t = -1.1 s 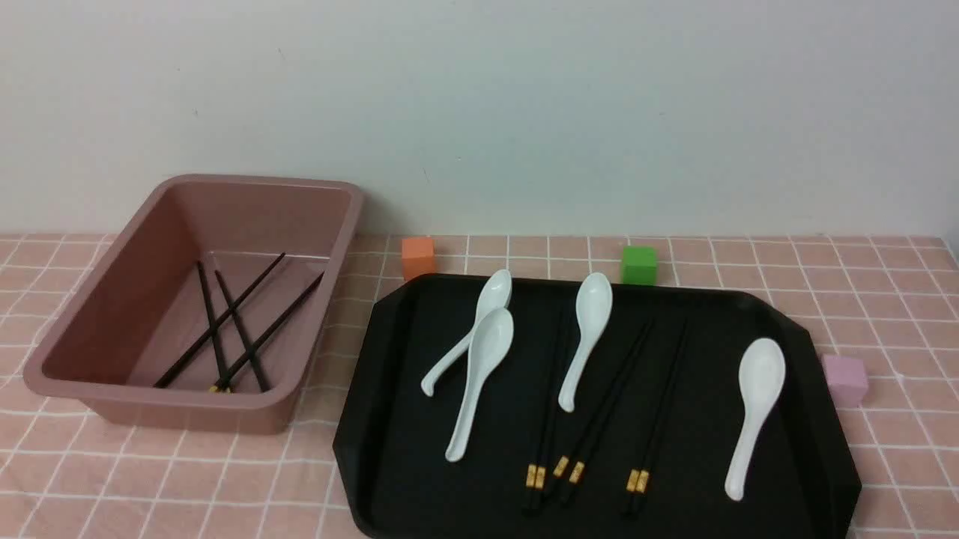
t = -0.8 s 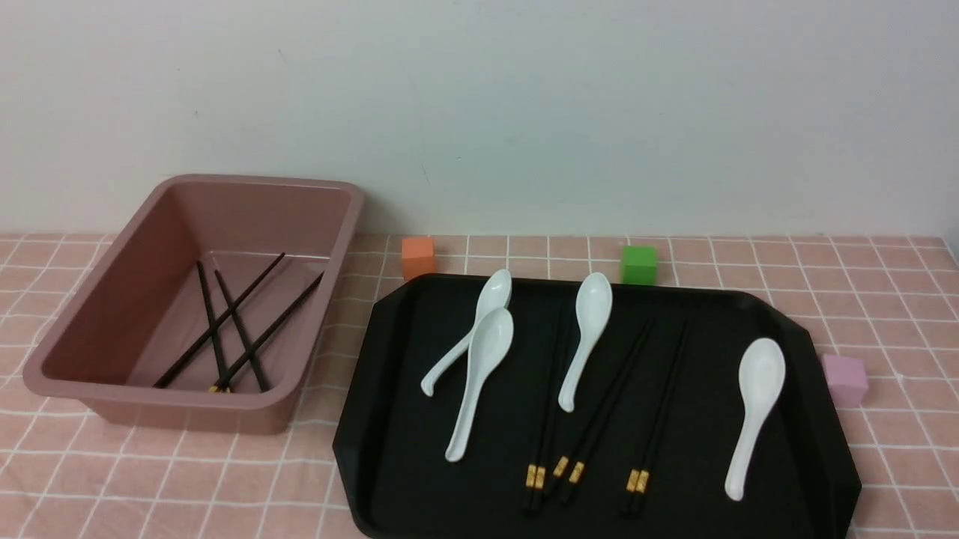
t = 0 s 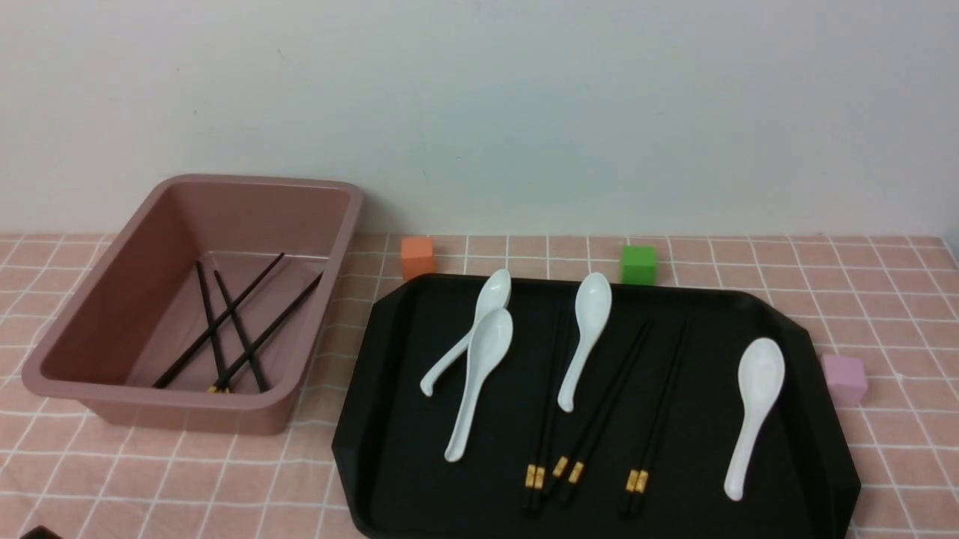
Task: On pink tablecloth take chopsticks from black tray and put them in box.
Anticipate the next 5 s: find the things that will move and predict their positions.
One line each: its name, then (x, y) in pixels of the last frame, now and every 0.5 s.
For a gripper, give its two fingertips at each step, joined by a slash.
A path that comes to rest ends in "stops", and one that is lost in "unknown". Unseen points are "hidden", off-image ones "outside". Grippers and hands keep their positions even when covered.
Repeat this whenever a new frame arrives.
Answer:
pair of black chopsticks with gold bands: (548, 410) (548, 410) (548, 410) (548, 410) (548, 410) (548, 410) (547, 410) (542, 409) (532, 397) (376, 289) (213, 272)
white soup spoon: (586, 335) (586, 335) (586, 335) (586, 335) (586, 335) (586, 335) (586, 335) (586, 335) (637, 350) stops
robot's left gripper: outside (48, 488)/(55, 481) (252, 465)/(252, 465) (489, 504)/(489, 504) (538, 464)/(576, 477) (530, 431)/(565, 445) (526, 435)/(560, 448) (526, 439)/(553, 450) (516, 428)/(530, 433) (398, 316)/(415, 320) (192, 314)/(209, 314)

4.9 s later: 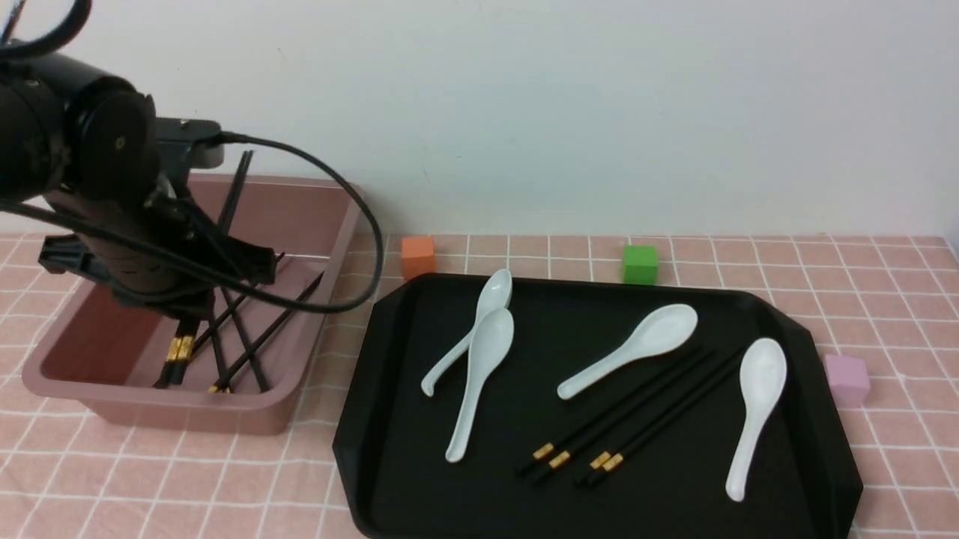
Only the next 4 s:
pair of black chopsticks with gold bands: (208, 268) (231, 287) (223, 323) (211, 325) stops
robot's left gripper: (193, 309)/(210, 309) (219, 323)/(235, 322) (199, 322)/(231, 322) (72, 187)/(87, 184) outside outside outside outside outside

